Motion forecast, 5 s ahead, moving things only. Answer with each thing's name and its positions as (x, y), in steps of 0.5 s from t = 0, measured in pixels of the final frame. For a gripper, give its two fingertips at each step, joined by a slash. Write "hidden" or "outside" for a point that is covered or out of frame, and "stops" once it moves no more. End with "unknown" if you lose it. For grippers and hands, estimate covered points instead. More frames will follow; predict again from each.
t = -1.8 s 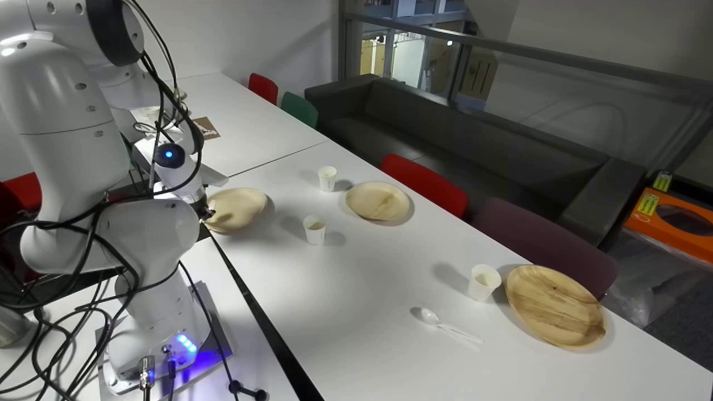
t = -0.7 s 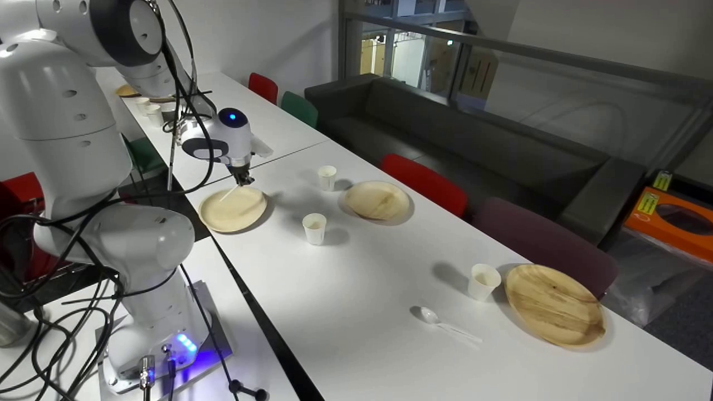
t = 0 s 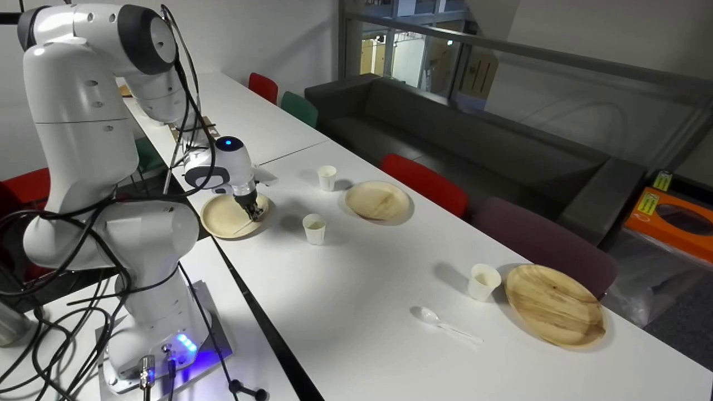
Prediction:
white plastic spoon: (247, 224) (246, 224) (241, 218) (237, 209) (232, 210) (234, 219) stops
gripper: (253, 218)/(255, 220) (252, 218)/(254, 219) (247, 212)/(249, 213) (241, 199)/(243, 200) (238, 204)/(240, 206) (238, 213)/(240, 215) (243, 215)/(245, 217) (245, 209)/(246, 211) (245, 207)/(246, 209) (242, 212)/(243, 214) (236, 207)/(244, 218)

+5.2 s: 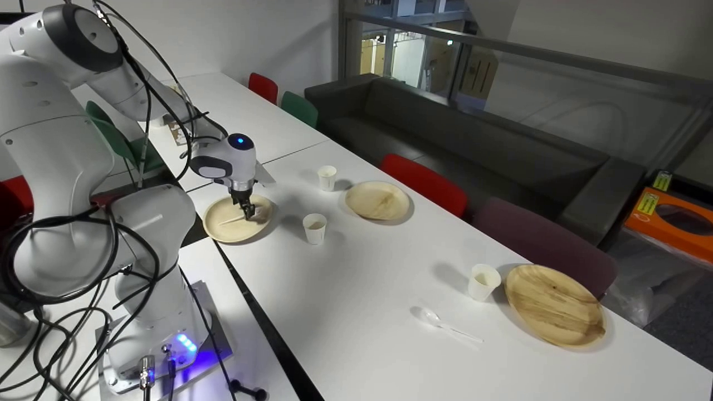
white plastic spoon: (239, 217) (242, 218) (244, 218) (246, 219) (248, 220) (250, 221) stops
gripper: (236, 205)/(247, 218) (231, 207)/(245, 221) (223, 213)/(239, 225) (225, 217)/(242, 228) (229, 220)/(247, 229) (232, 223)/(251, 230) (234, 224)/(253, 230) (247, 222)/(265, 228) (246, 214)/(265, 222) (262, 210)/(284, 213) (281, 207)/(307, 205)

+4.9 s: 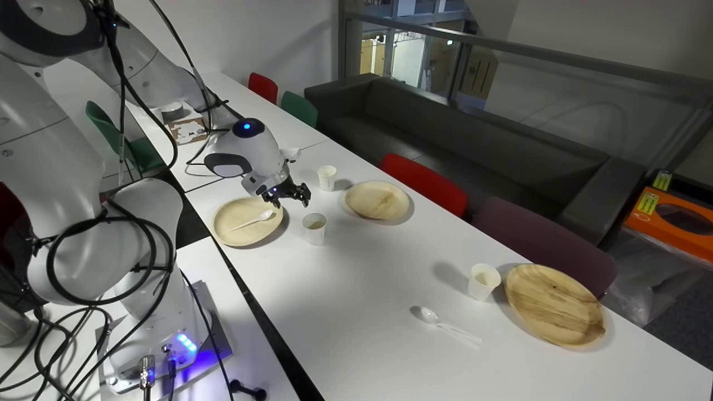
gripper: (281, 208)/(306, 206) (272, 192)/(300, 192) (255, 175)/(286, 177) (244, 174)/(275, 169) (260, 174)/(285, 163) (268, 177)/(290, 166) (285, 175)/(301, 159) (313, 151)/(317, 135) (317, 144)/(313, 132) (319, 147)/(313, 135) (298, 171)/(290, 161)

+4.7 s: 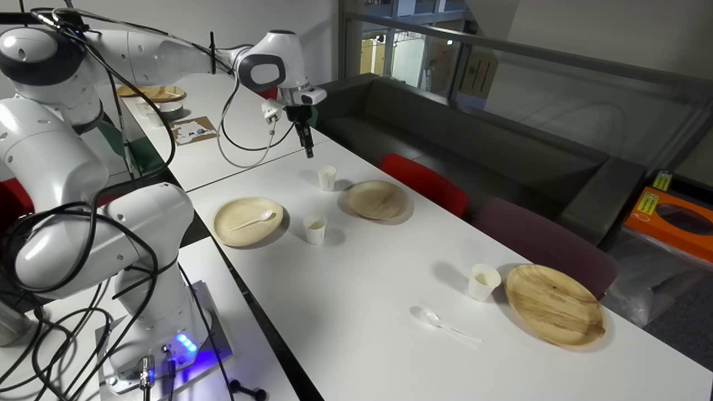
white plastic spoon: (254, 221) (254, 221) (254, 221) (254, 221) (254, 221) (254, 221) (254, 221) (255, 222) (256, 222) (261, 224) (268, 227)
round light wooden plate: (248, 222) (248, 222) (248, 222) (248, 222) (248, 222) (248, 222) (249, 222) (250, 223) (250, 224) (256, 226) (263, 229)
gripper: (311, 158)/(305, 148) (285, 178)/(276, 169) (268, 192)/(260, 183) (266, 194)/(258, 185) (249, 179)/(240, 170) (198, 193)/(194, 181) (195, 186)/(194, 173) (208, 189)/(208, 178) (224, 204)/(224, 194) (228, 212)/(228, 201) (235, 216)/(233, 205)

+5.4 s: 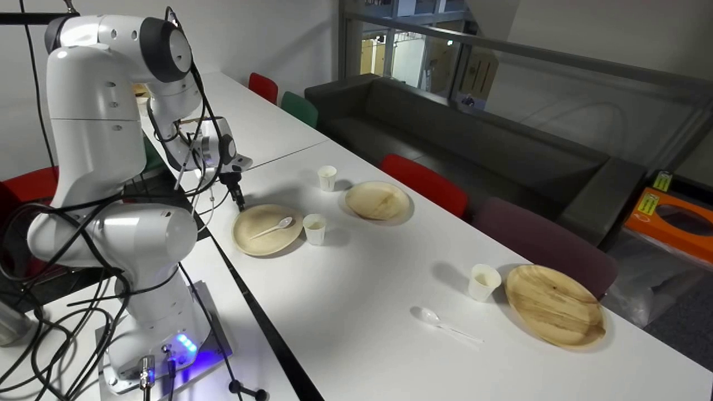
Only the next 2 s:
gripper: (243, 210)/(236, 200) (247, 194)/(236, 185) (218, 168)/(207, 159) (201, 137)/(199, 126) (227, 139)/(234, 126)

